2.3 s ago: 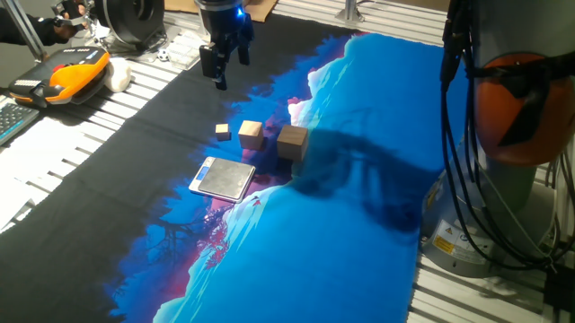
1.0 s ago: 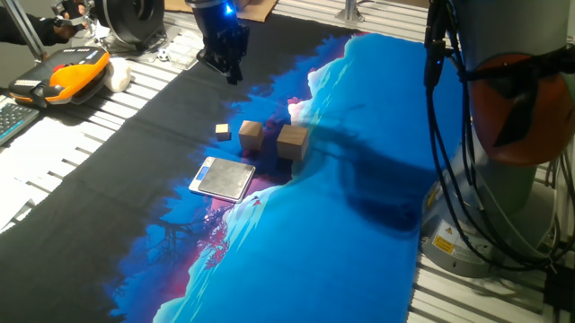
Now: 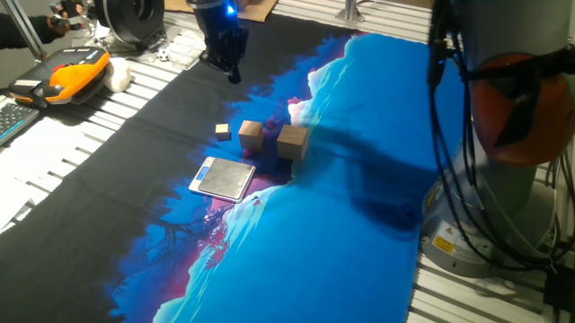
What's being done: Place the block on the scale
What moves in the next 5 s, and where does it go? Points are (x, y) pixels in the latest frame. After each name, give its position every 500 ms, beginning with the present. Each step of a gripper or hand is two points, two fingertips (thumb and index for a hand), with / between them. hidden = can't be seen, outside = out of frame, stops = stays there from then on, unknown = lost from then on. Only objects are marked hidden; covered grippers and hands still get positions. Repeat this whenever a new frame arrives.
human hand: (66, 20)/(78, 25) outside outside outside outside outside (45, 4)/(53, 5) (51, 6)/(60, 9) (52, 6)/(61, 9) (42, 4)/(51, 6) (38, 2)/(47, 4)
gripper: (236, 79)/(236, 79) (235, 79)/(235, 79) (236, 79)/(236, 79) (235, 79)/(235, 79) (239, 78)/(240, 76) (249, 90)/(255, 80) (261, 111)/(270, 93) (268, 124)/(278, 103) (272, 125)/(278, 110) stops

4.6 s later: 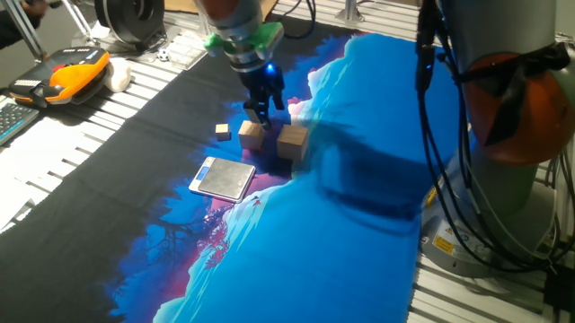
large wooden block: (292, 143) (292, 143) (292, 143) (292, 143) (292, 143) (293, 143) (293, 143) (289, 137) (280, 131) stops
gripper: (269, 126)/(280, 109) (268, 126)/(281, 108) (273, 133)/(285, 114) (277, 138)/(290, 119) (282, 141)/(294, 122) (285, 141)/(295, 125) (286, 144)/(295, 128) (282, 135)/(291, 120) (271, 127)/(284, 114) stops

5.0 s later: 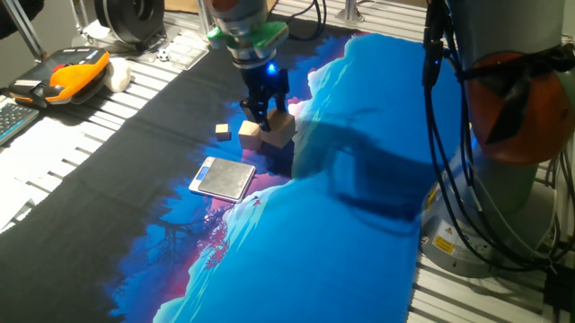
large wooden block: (278, 129) (275, 131) (269, 135) (273, 131) (273, 131) (270, 132) (253, 135) (236, 151) (228, 162) (227, 165) (226, 168)
gripper: (267, 127)/(281, 113) (265, 127)/(283, 114) (252, 132)/(271, 121) (261, 128)/(278, 116) (262, 128)/(278, 115) (261, 128)/(278, 116) (243, 129)/(263, 119) (223, 145)/(245, 135) (215, 155)/(238, 146) (213, 160)/(235, 151) (212, 163)/(235, 154)

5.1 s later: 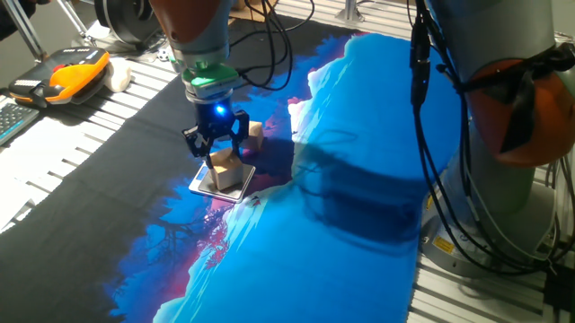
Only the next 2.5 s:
gripper: (211, 163)/(234, 155) (211, 163)/(234, 154) (211, 163)/(234, 154) (209, 163)/(235, 153) (210, 150)/(239, 140) (223, 135)/(238, 126)

